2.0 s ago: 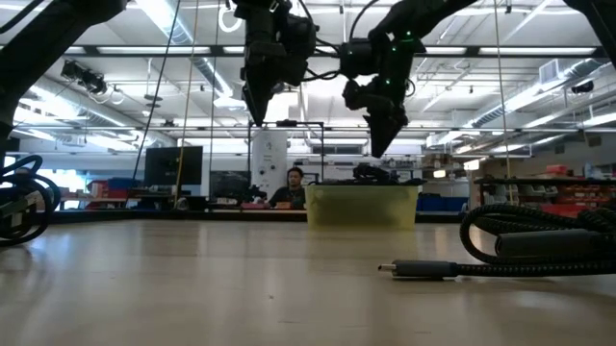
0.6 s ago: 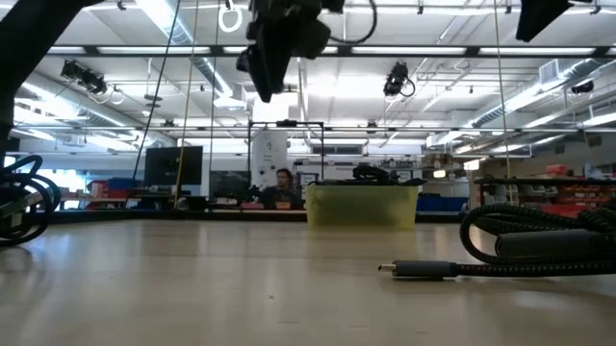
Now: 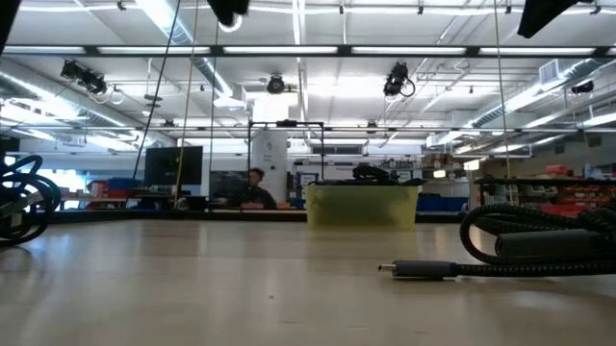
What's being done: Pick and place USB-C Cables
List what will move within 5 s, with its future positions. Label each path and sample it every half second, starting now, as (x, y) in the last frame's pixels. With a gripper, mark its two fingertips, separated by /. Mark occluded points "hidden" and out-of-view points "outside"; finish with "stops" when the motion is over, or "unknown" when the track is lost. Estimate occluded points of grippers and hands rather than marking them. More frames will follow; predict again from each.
smooth black coiled cable: (13, 201) (13, 201) (13, 201) (13, 201) (13, 201) (13, 201) (13, 201) (28, 194) (98, 158) (262, 108) (318, 121)
robot's left gripper: (225, 25)/(238, 15) (9, 55)/(37, 58) outside (3, 95)/(39, 104) outside outside outside outside (91, 187)/(95, 188) (285, 98)/(286, 99) (334, 118)/(335, 118)
robot's right gripper: (519, 36)/(525, 38) (518, 34)/(523, 37) (519, 34)/(523, 37) (519, 34)/(522, 37) (518, 34)/(521, 37) (517, 33)/(520, 36) (517, 33)/(520, 36) (517, 33)/(520, 36) (517, 33)/(520, 36) (511, 31)/(514, 34) (502, 28)/(505, 31)

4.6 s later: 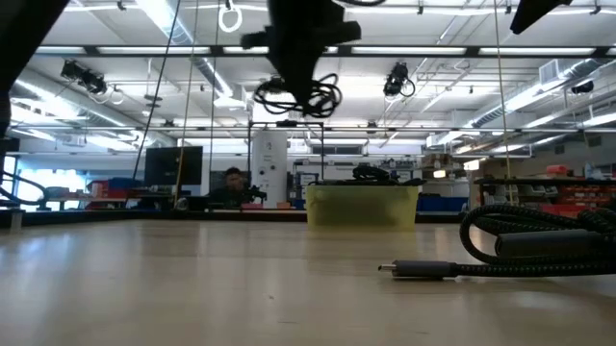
smooth black coiled cable: (297, 97) (323, 127) (349, 158) (351, 163) (352, 169) stops
robot's left gripper: (302, 102)/(304, 102) (335, 121)/(335, 121) (345, 159)/(345, 159) (348, 183)/(348, 183) (349, 183)/(348, 180) (341, 122)/(344, 122) (304, 100)/(315, 94) (292, 73)/(310, 66) (284, 41)/(302, 31) stops
robot's right gripper: (511, 31)/(514, 34) (496, 25)/(500, 28) (482, 16)/(488, 21) (482, 17)/(488, 22) (482, 17)/(489, 22) (484, 19)/(490, 23) (496, 9)/(498, 19) (542, 52)/(539, 68) outside/(609, 22) outside outside

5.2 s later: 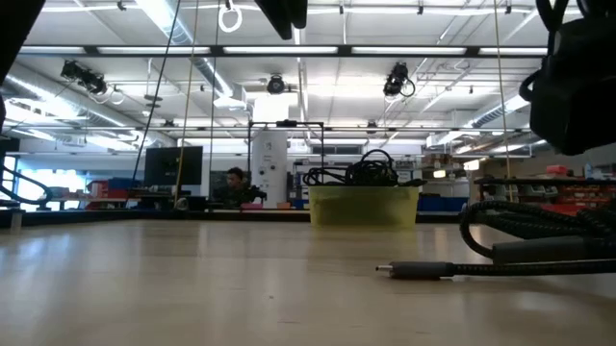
braided USB-C cable with grey plugs: (547, 241) (512, 124) (455, 78) (404, 38) (365, 92) (357, 134) (362, 145) (363, 153) (364, 162) stops
robot's left gripper: (286, 39)/(298, 29) (286, 40)/(299, 30) (291, 54)/(304, 46) (292, 69)/(305, 64) (291, 73)/(305, 69) (290, 79)/(302, 76) (289, 81)/(301, 79) (293, 80)/(305, 78) stops
robot's right gripper: outside outside (513, 112)/(513, 115) (428, 56)/(428, 58) (378, 109)/(378, 110) (383, 146)/(383, 147) (390, 153)/(390, 154) (398, 177)/(398, 178) (394, 165)/(392, 168) (377, 142)/(375, 144) (362, 149)/(362, 149)

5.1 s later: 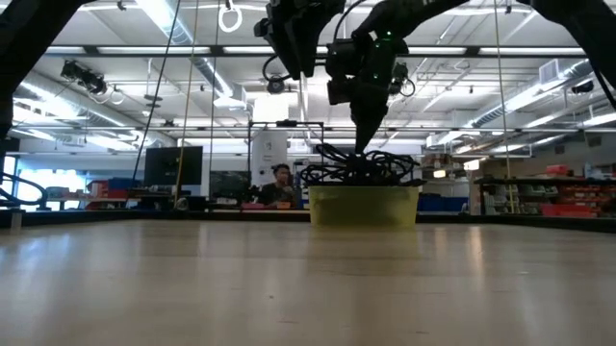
smooth black coiled cable: (349, 174) (345, 179) (331, 216) stops
braided USB-C cable with grey plugs: (364, 164) (367, 172) (370, 207) stops
robot's left gripper: (297, 80)/(308, 77) (297, 80)/(308, 77) (296, 80)/(307, 78) (290, 79)/(299, 76) (290, 77)/(300, 75) (291, 78)/(301, 75) (291, 73)/(300, 69) (288, 57)/(296, 50) outside outside outside
robot's right gripper: (358, 150)/(358, 150) (351, 187)/(351, 187) (355, 125)/(355, 126) (382, 119)/(381, 123) (374, 159)/(370, 164) (380, 183)/(376, 185) (372, 184)/(369, 187) (359, 144)/(357, 148) (383, 155)/(383, 157) (384, 153)/(382, 162) (378, 184)/(375, 188)

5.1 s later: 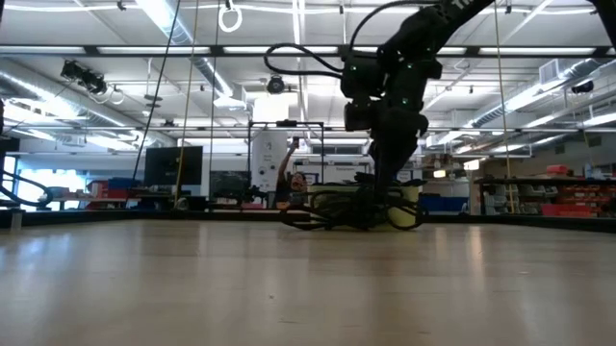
braided USB-C cable with grey plugs: (366, 209) (374, 209) (345, 140) (349, 142) (362, 166) (367, 176) stops
robot's left gripper: outside outside outside outside outside outside outside (240, 16)/(244, 13) (293, 147)/(301, 142) (279, 176)/(289, 174) (283, 212)/(298, 210)
robot's right gripper: (381, 187)/(378, 191) (392, 206)/(388, 208) (367, 152)/(367, 153) (366, 131)/(366, 132) (382, 166)/(382, 166) (378, 171)/(378, 173) (377, 148)/(376, 151) (377, 91)/(377, 94) (373, 31)/(375, 36) (385, 4)/(386, 11) outside

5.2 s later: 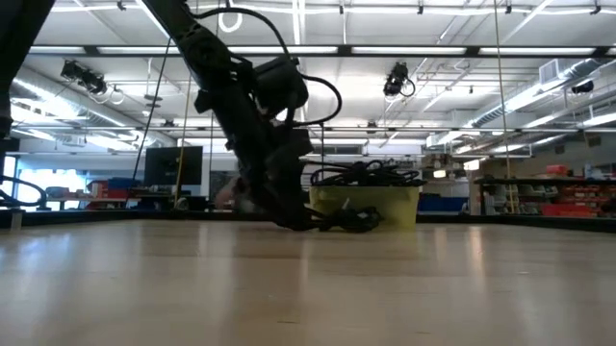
smooth black coiled cable: (330, 219) (361, 191) (357, 153) (355, 142) (355, 164) (359, 164) (357, 165) (357, 165) (357, 166) (355, 168) (353, 170)
robot's left gripper: (289, 225)/(304, 221) (337, 176)/(338, 175) (343, 92)/(344, 91) (336, 129)/(336, 128) (323, 165)/(324, 164) (333, 152)/(341, 146) (326, 109)/(335, 100) (310, 24)/(315, 10) outside stops
robot's right gripper: outside outside outside outside outside outside outside (392, 84)/(392, 84) (373, 167)/(373, 167) (364, 196)/(364, 196) (360, 200)/(360, 200)

